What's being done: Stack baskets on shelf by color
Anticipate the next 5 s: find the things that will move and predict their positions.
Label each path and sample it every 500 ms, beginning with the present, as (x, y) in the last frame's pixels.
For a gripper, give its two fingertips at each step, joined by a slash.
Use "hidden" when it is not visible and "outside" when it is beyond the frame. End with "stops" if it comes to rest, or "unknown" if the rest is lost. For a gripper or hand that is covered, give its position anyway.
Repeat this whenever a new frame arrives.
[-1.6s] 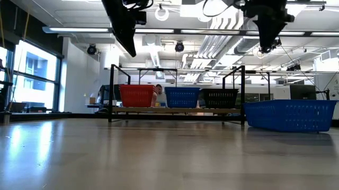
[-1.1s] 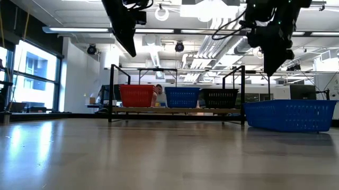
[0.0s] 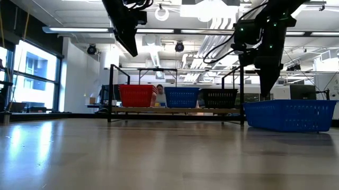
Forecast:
black plastic basket: hidden hidden hidden hidden hidden hidden (266, 92) (256, 63) (246, 40) (234, 34) (220, 43)
robot's right gripper: (264, 99)/(265, 99) (267, 87)/(270, 87) (275, 88)/(282, 88) (281, 95)/(290, 96) (279, 111)/(287, 112) (284, 110)/(284, 110) (281, 90)/(281, 90) (275, 67)/(275, 67) (258, 44)/(258, 44) (246, 35)/(246, 35) (232, 41)/(232, 41)

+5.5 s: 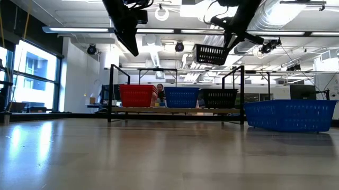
black plastic basket: (210, 55) (213, 71) (215, 75) (215, 79) (216, 83) (218, 93) (219, 97) stops
robot's left gripper: (136, 55)/(137, 55) (136, 55)/(137, 55) (136, 55)/(137, 55) (136, 55)/(137, 55) (136, 55)/(137, 55) (136, 55)/(137, 55) (137, 55)/(137, 53) (134, 56)/(134, 53) (134, 55)/(137, 51) (135, 53)/(139, 47) (136, 51)/(139, 46)
robot's right gripper: (223, 55)/(223, 55) (226, 68)/(226, 68) (227, 71)/(227, 71) (227, 73)/(227, 73) (222, 72)/(225, 73) (216, 62)/(220, 64) (225, 52)/(228, 53) (261, 53)/(263, 55) (305, 55)/(302, 60) (327, 82)/(318, 85) (334, 108)/(325, 109)

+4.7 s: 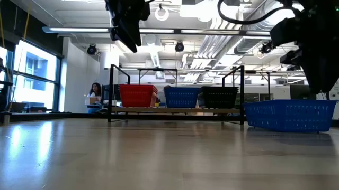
blue plastic basket: (289, 115) (285, 108) (281, 100) (239, 75) (195, 55) (184, 72) (183, 83) (182, 88) (182, 96) stops
robot's left gripper: (135, 52)/(139, 46) (136, 51)/(139, 46) (134, 52)/(136, 47) (131, 55)/(130, 51) (121, 61)/(120, 56) (120, 58)/(120, 52) (120, 58)/(120, 52) (121, 58)/(121, 52) (121, 56)/(121, 50) (126, 38)/(124, 28) (113, 28)/(108, 16)
robot's right gripper: (324, 92)/(316, 93) (330, 111)/(323, 111) (313, 97)/(313, 97) (249, 37)/(249, 37) (204, 44)/(204, 44) (192, 69)/(192, 69) (191, 77)/(191, 77) (191, 77)/(191, 77) (183, 64)/(184, 64) (181, 43)/(183, 44) (176, 19)/(179, 21)

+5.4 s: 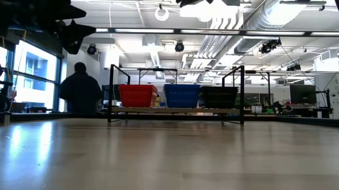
robot's left gripper: (97, 29)/(88, 15) (87, 36)/(78, 22) (87, 45)/(78, 33) stops
robot's right gripper: (178, 3)/(181, 6) outside outside outside (260, 6)/(259, 10) (263, 25)/(261, 29) (270, 39)/(267, 43) (270, 56)/(267, 60) stops

